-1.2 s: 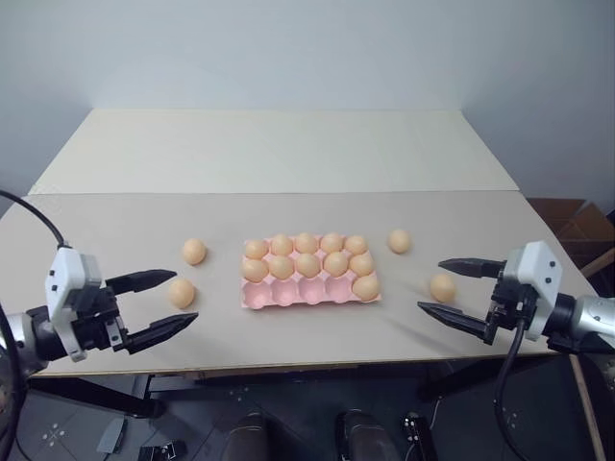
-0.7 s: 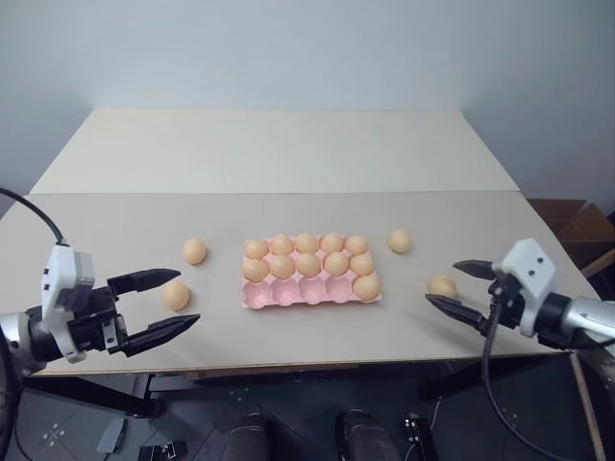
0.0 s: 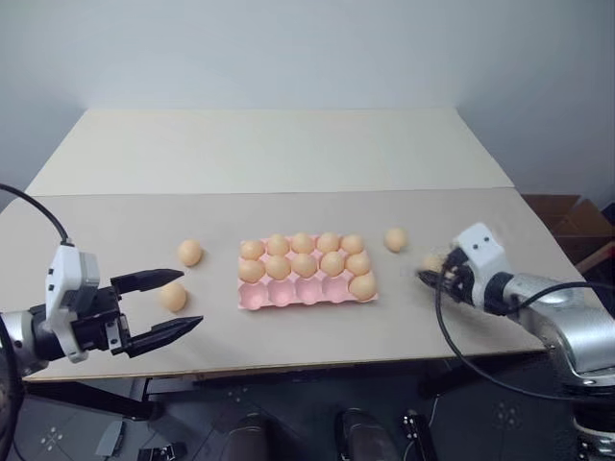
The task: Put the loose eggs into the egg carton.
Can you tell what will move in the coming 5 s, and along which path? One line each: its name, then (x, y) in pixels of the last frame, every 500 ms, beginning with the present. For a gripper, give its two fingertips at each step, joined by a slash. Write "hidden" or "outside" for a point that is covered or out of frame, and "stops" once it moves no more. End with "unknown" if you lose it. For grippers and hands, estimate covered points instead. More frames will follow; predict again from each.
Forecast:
light brown egg: (435, 264) (341, 280) (338, 288) (337, 289) (336, 289) hidden hidden (333, 288) (336, 289) stops
light brown egg: (396, 239) (397, 239) (398, 241) (397, 240) (396, 238) (362, 256) (307, 286) (305, 288) (309, 289) stops
light brown egg: (173, 297) (174, 296) (174, 296) (172, 297) (170, 298) (170, 297) (170, 297) (169, 298) (173, 297) (176, 294) (193, 285)
left gripper: (184, 273)/(204, 317) (184, 275)/(205, 319) (168, 279)/(189, 319) (166, 276)/(187, 317) (170, 272)/(191, 314) (169, 271)/(189, 314) (169, 270)/(189, 314) (144, 278)/(168, 317) (131, 303)/(165, 324) (148, 292)/(184, 303) (179, 279)/(209, 293)
right gripper: (443, 257)/(417, 274) (348, 264)/(326, 287) (416, 262)/(391, 296) (421, 249)/(397, 275) (407, 233)/(383, 248) (368, 241)/(342, 260) (309, 262)/(282, 294) (378, 254)/(357, 288) (408, 251)/(388, 287) (406, 244)/(385, 282) (404, 241)/(382, 279)

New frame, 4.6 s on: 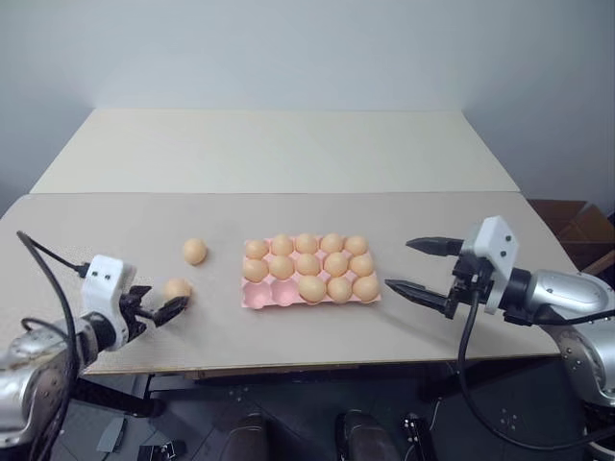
light brown egg: (177, 293) (197, 283) (254, 281) (281, 287) stops
light brown egg: (194, 251) (195, 251) (194, 252) (190, 253) (192, 252) (195, 251) (194, 252) (219, 259) (246, 277) (254, 291) (253, 292)
left gripper: (153, 287)/(188, 298) (186, 278)/(214, 292) (247, 272)/(268, 293) (242, 262)/(263, 291) (168, 266)/(198, 294) (137, 256)/(173, 273) (174, 242)/(205, 249) (214, 250)/(239, 264) (244, 256)/(263, 283) (208, 256)/(230, 289) (129, 265)/(162, 290)
right gripper: (406, 243)/(384, 281) (403, 240)/(381, 279) (401, 239)/(377, 277) (399, 239)/(375, 277) (397, 239)/(373, 277) (393, 238)/(371, 277) (390, 236)/(369, 276) (391, 235)/(368, 274) (391, 235)/(366, 274) (391, 236)/(367, 275) (395, 237)/(372, 276)

